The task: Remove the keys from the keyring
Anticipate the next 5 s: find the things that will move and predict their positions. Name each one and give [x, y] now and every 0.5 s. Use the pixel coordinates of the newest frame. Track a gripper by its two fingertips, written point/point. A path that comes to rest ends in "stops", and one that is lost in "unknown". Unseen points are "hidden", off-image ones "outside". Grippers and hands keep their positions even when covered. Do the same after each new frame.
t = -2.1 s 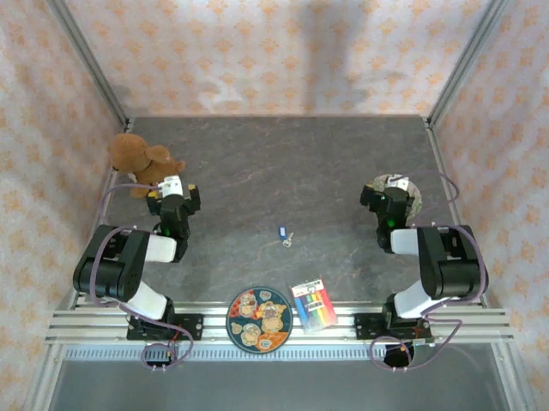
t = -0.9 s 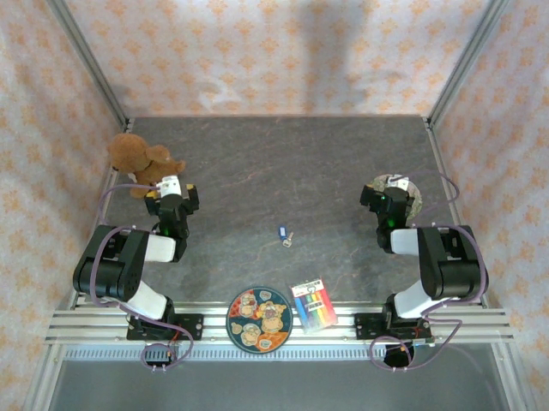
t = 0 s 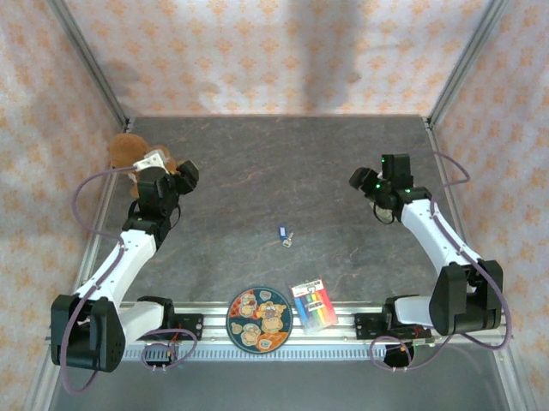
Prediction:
keys on ring with blue tag: [286, 237] [286, 237] [286, 237] [286, 238] [286, 238] [286, 235] [286, 196] [285, 169] [285, 159] [291, 153] [290, 148]
robot's left gripper: [173, 173]/[189, 164] [231, 214]/[243, 211] [266, 231]/[277, 228] [281, 236]/[290, 235] [282, 236]/[288, 235] [285, 234]/[285, 234] [285, 185]/[285, 185] [283, 165]/[283, 165] [285, 154]/[285, 154] [293, 148]/[293, 148] [292, 142]/[292, 142]
robot's right gripper: [356, 179]/[372, 190] [335, 216]/[353, 225] [336, 223]/[352, 232] [337, 226]/[352, 235] [337, 228]/[352, 238] [338, 229]/[353, 239] [337, 207]/[350, 215] [322, 174]/[338, 178] [307, 160]/[317, 158] [288, 171]/[295, 164] [286, 166]/[289, 161]

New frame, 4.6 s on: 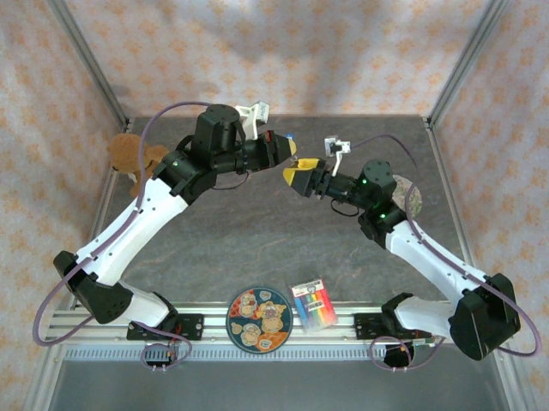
keys on ring with blue tag: [293, 152] [289, 147] [286, 142] [281, 138] [279, 137] [274, 136] [268, 135] [268, 139] [279, 159] [298, 198] [287, 193]
robot's left gripper: [294, 147]/[294, 147] [291, 142]/[291, 142] [290, 135]/[290, 134] [284, 133]/[284, 133] [281, 131]/[281, 131] [278, 130]/[278, 130] [270, 127]/[270, 127] [262, 130]/[262, 130] [236, 160]/[241, 155] [236, 189]/[245, 185] [251, 197]/[262, 199]
robot's right gripper: [285, 172]/[293, 164] [287, 165]/[289, 160] [283, 162]/[285, 157] [285, 155]/[286, 152] [276, 158]/[275, 154] [278, 151]/[277, 149] [274, 153]/[273, 152] [271, 153]/[271, 153] [278, 157]/[278, 157] [304, 190]/[304, 190] [298, 189]/[298, 189]

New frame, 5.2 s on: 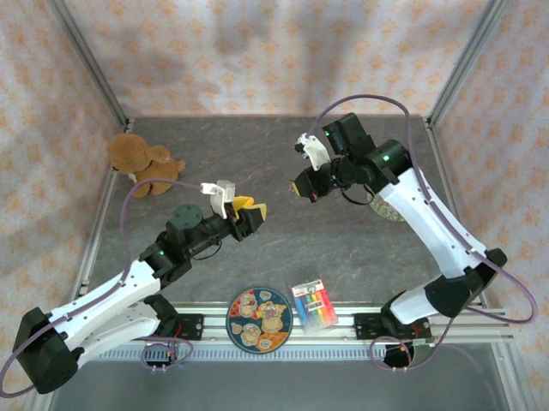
robot's left gripper: [253, 199]/[265, 205] [260, 199]/[272, 212] [271, 190]/[284, 206] [283, 181]/[296, 197] [290, 178]/[301, 194] [294, 182]/[301, 192] [293, 181]/[301, 192] [295, 182]/[301, 191] [296, 180]/[301, 188] [297, 181]/[300, 184] [295, 180]/[297, 183]

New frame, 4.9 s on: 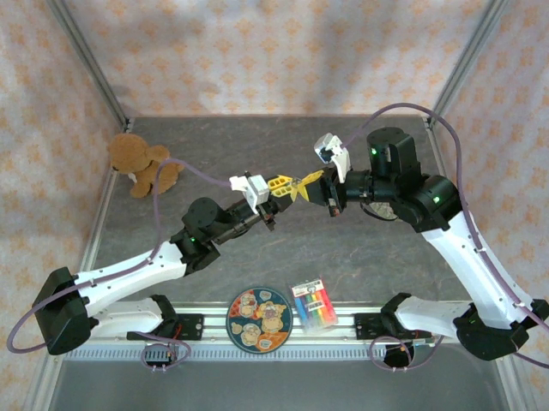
keys on ring with blue tag: [292, 184] [292, 183] [295, 186] [298, 188] [298, 188] [296, 187] [295, 191] [295, 198] [294, 199] [292, 199] [288, 198]
robot's left gripper: [296, 180]/[297, 183] [296, 181]/[297, 182] [297, 185]/[297, 185] [300, 187]/[300, 188] [298, 188]/[298, 188] [294, 184]/[294, 185] [294, 191]/[294, 191] [295, 195]/[295, 196] [293, 197]/[293, 197] [291, 195]/[291, 196] [288, 196]/[288, 197]
robot's right gripper: [300, 187]/[300, 187] [299, 185]/[299, 185] [304, 187]/[304, 187] [309, 191]/[309, 191] [308, 192]/[308, 192] [303, 187]/[303, 187] [304, 197]/[304, 197] [303, 204]/[303, 204] [301, 207]/[301, 207] [298, 206]/[298, 206] [292, 205]/[292, 205]

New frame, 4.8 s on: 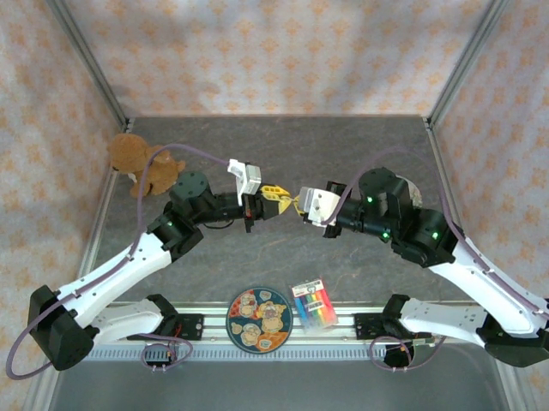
keys on ring with blue tag: [291, 199] [283, 195] [272, 189] [258, 179] [255, 180] [258, 182] [262, 181] [274, 174] [277, 180] [272, 187] [271, 187]
robot's left gripper: [289, 195]/[289, 196] [284, 195]/[284, 195] [277, 186]/[278, 187] [268, 181]/[269, 182] [249, 174]/[263, 184] [245, 174]/[261, 186] [253, 181]/[267, 195] [254, 189]/[268, 207] [253, 188]/[274, 219] [265, 186]/[283, 220] [262, 183]/[283, 216]
robot's right gripper: [295, 204]/[295, 204] [288, 202]/[288, 202] [275, 192]/[275, 192] [265, 186]/[265, 186] [262, 187]/[262, 187] [263, 185]/[263, 185] [267, 180]/[267, 180] [278, 170]/[278, 170] [281, 183]/[281, 183] stops

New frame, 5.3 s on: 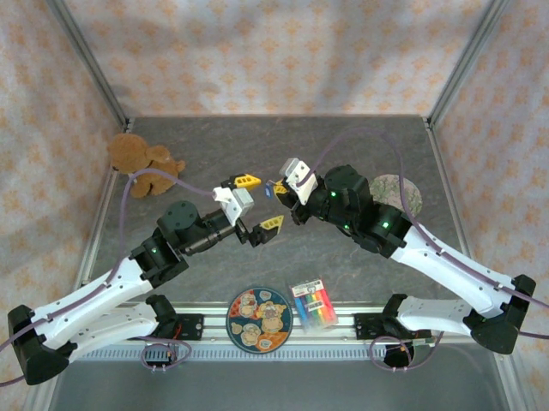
keys on ring with blue tag: [270, 187] [269, 187] [269, 189] [270, 187] [277, 179] [289, 166] [284, 167] stops
robot's left gripper: [261, 182]/[282, 214] [265, 184]/[285, 215] [268, 186]/[286, 215] [266, 185]/[286, 214] [243, 178]/[262, 196] [249, 163]/[256, 169] [263, 159]/[263, 165] [271, 161]/[270, 167] [278, 164]/[276, 169] stops
robot's right gripper: [276, 187]/[276, 187] [276, 186]/[276, 186] [276, 186]/[276, 186] [276, 183]/[276, 183] [282, 177]/[282, 177] [295, 163]/[295, 163] [290, 166]/[290, 166] stops

